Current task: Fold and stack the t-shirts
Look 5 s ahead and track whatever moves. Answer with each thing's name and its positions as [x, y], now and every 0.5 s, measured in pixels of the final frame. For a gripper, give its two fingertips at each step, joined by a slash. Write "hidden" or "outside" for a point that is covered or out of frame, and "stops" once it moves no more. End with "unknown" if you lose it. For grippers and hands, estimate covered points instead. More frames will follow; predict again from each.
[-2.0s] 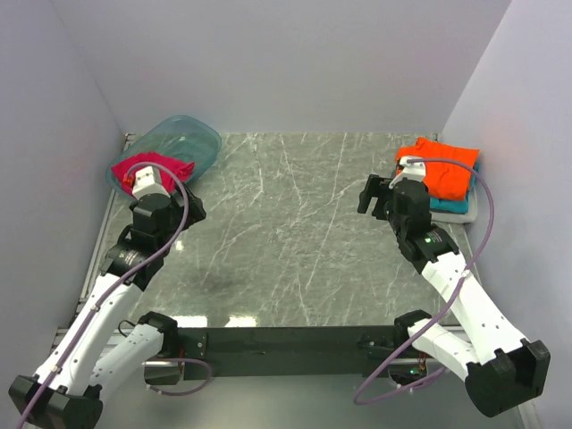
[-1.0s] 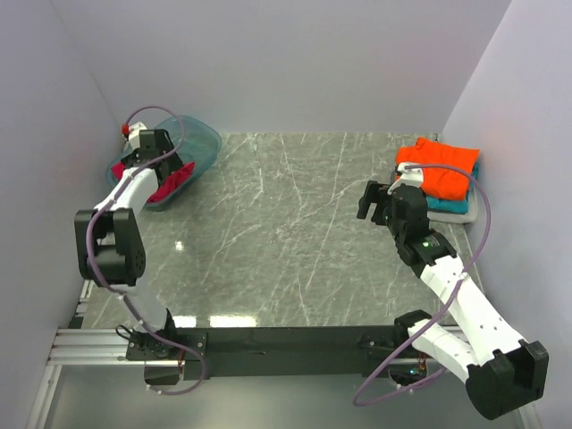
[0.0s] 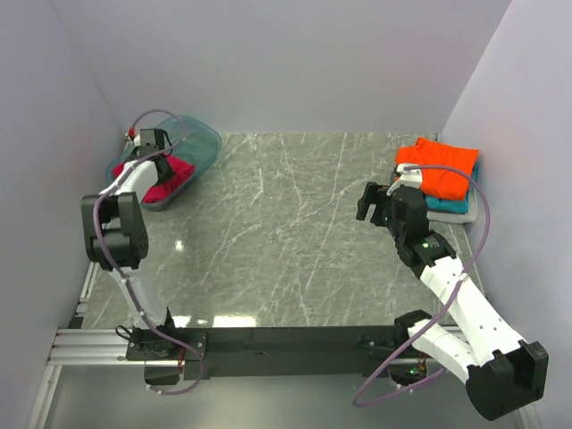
red t-shirt: [154, 177] [166, 166] [205, 157] [256, 231] [256, 231] [256, 231] [256, 227] [254, 224] [250, 220] [254, 218] [270, 233]
robot's left gripper: [163, 180]/[163, 180] [159, 135]/[159, 135] [183, 90]/[183, 90] [235, 191]/[254, 188] [275, 252]/[295, 255] [270, 262]/[290, 266] [263, 246]/[263, 246] [237, 234]/[237, 234] [222, 228]/[222, 228] [177, 165]/[177, 165] [209, 192]/[231, 185]
robot's right gripper: [359, 201]/[388, 205] [359, 200]/[388, 204] [359, 200]/[388, 203] [351, 205]/[377, 208] [335, 216]/[359, 217] [331, 221]/[354, 222] [311, 231]/[333, 229] [272, 227]/[293, 222] [288, 230]/[288, 230] [347, 180]/[347, 180] [358, 214]/[381, 215]

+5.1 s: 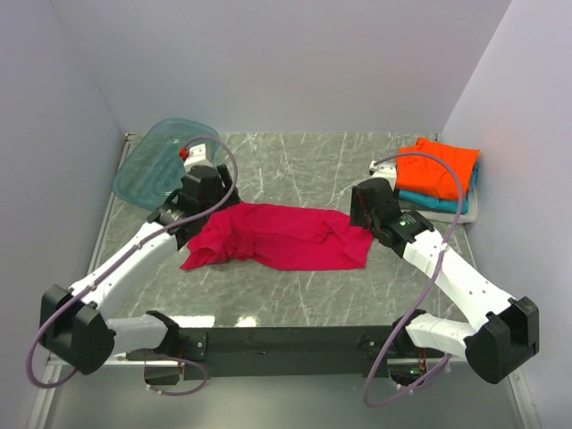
robot's left gripper: [214, 195]/[235, 189] [219, 227]/[237, 221] [215, 234]/[234, 228] [224, 237]/[225, 236] [214, 216]/[214, 216] [204, 214]/[204, 214] [200, 213]/[200, 213] [191, 192]/[191, 192] [194, 196]/[194, 196] stops
robot's right gripper: [356, 213]/[379, 214] [347, 220]/[369, 221] [340, 228]/[362, 228] [333, 230]/[354, 229] [321, 239]/[340, 237] [327, 236]/[344, 234] [344, 228]/[344, 228] [356, 211]/[356, 211] [343, 233]/[346, 233] [332, 235]/[345, 233] [345, 231]/[345, 231]

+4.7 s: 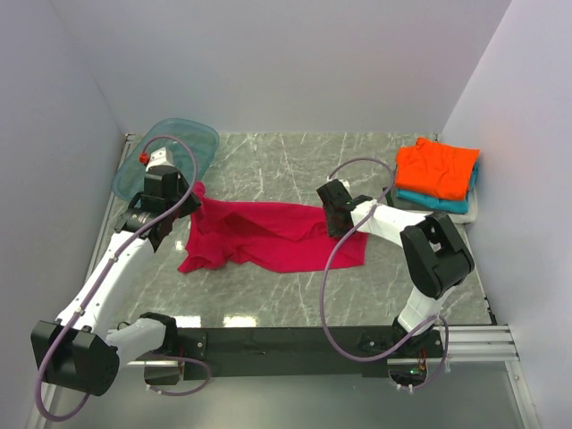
red t-shirt: [270, 234] [270, 234] [285, 206] [281, 221] [292, 228] [289, 138] [292, 150] [293, 191] [291, 205] [293, 215] [293, 216]
robot's left gripper: [196, 198]/[196, 198] [193, 195]/[193, 195] [173, 143]/[173, 143] [123, 150]/[123, 150] [204, 111]/[204, 111] [205, 55]/[205, 55] [209, 130]/[209, 130] [223, 235]/[223, 235] [228, 256]/[228, 256] [208, 275]/[223, 265] [219, 257]/[235, 247]
robot's right gripper: [335, 233]/[344, 232] [356, 220]/[356, 220] [409, 166]/[409, 166] [448, 173]/[448, 173] [402, 150]/[402, 150] [391, 99]/[391, 99] [387, 146]/[387, 146] [375, 220]/[375, 220] [378, 237]/[378, 237] [373, 231]/[393, 231] [331, 243]/[348, 241]

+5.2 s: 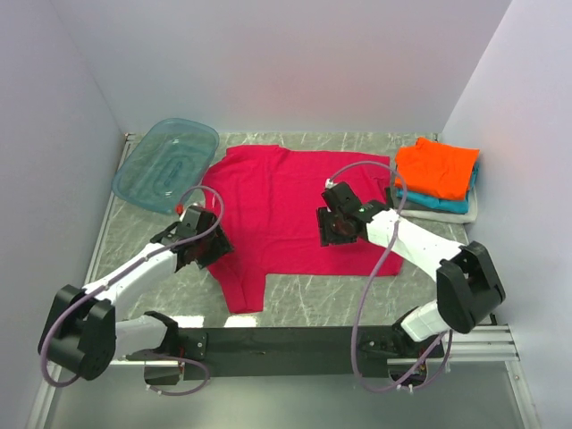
robot's left gripper: [217, 259]/[233, 249] [201, 261]/[216, 249] [189, 255]/[204, 243] [197, 275]/[215, 261] [199, 307]/[215, 293] [205, 312]/[216, 302] [215, 299]/[215, 299] [201, 244]/[201, 244] [179, 235]/[179, 235] [181, 235]/[181, 235] [186, 234]/[186, 234]
robot's right gripper: [322, 243]/[338, 241] [314, 248]/[329, 247] [307, 250]/[322, 248] [307, 236]/[323, 234] [331, 230]/[348, 230] [333, 231]/[350, 231] [343, 229]/[360, 232] [352, 238]/[367, 243] [333, 244]/[348, 247] [339, 235]/[357, 239] [357, 269]/[378, 277]

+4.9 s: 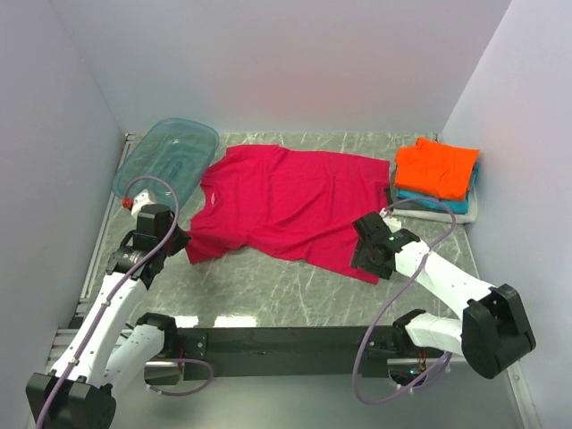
red t-shirt: [290, 209] [290, 209] [290, 209] [291, 209] [292, 208] [291, 215] [291, 222] [290, 223] [292, 216] [292, 209] [292, 207]
robot's left gripper: [186, 234]/[186, 234] [189, 233]/[189, 233] [189, 233]/[189, 233] [192, 232]/[192, 232] [206, 234]/[206, 234] [203, 250]/[203, 250] [197, 264]/[197, 264] [205, 253]/[205, 253] [212, 218]/[212, 218] [213, 188]/[213, 188] [215, 181]/[215, 181]
robot's right gripper: [356, 267]/[376, 274] [367, 280]/[383, 287] [371, 281]/[377, 283] [377, 275]/[377, 275] [387, 268]/[387, 268] [393, 272]/[393, 272] [398, 280]/[398, 280] [389, 270]/[389, 270] [384, 239]/[384, 239] [387, 224]/[387, 224] [390, 220]/[390, 220]

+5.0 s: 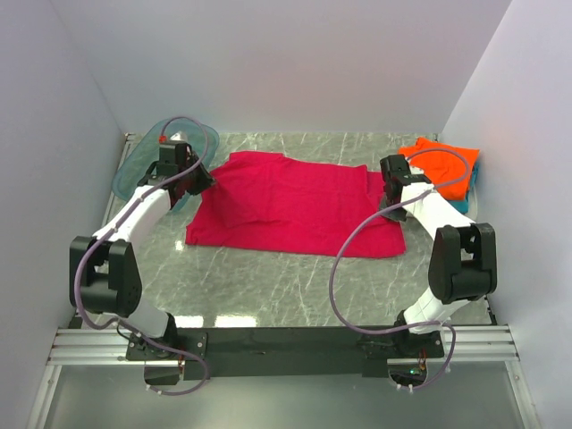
robot's left gripper: [215, 181]/[215, 181] [206, 170]/[221, 160] [209, 222]/[223, 212] [204, 243]/[217, 232] [201, 248]/[212, 239] [198, 248]/[210, 238] [196, 248]/[207, 239] [197, 247]/[205, 239] [198, 244]/[205, 237] [201, 241]/[201, 241] [193, 254]/[193, 254]
robot's right gripper: [391, 220]/[391, 220] [386, 204]/[398, 208] [302, 204]/[317, 202] [232, 224]/[243, 218] [223, 230]/[233, 224] [221, 232]/[230, 225] [231, 225]/[231, 225] [245, 204]/[245, 204] [251, 175]/[264, 171] [284, 227]/[299, 222] [314, 247]/[330, 244]

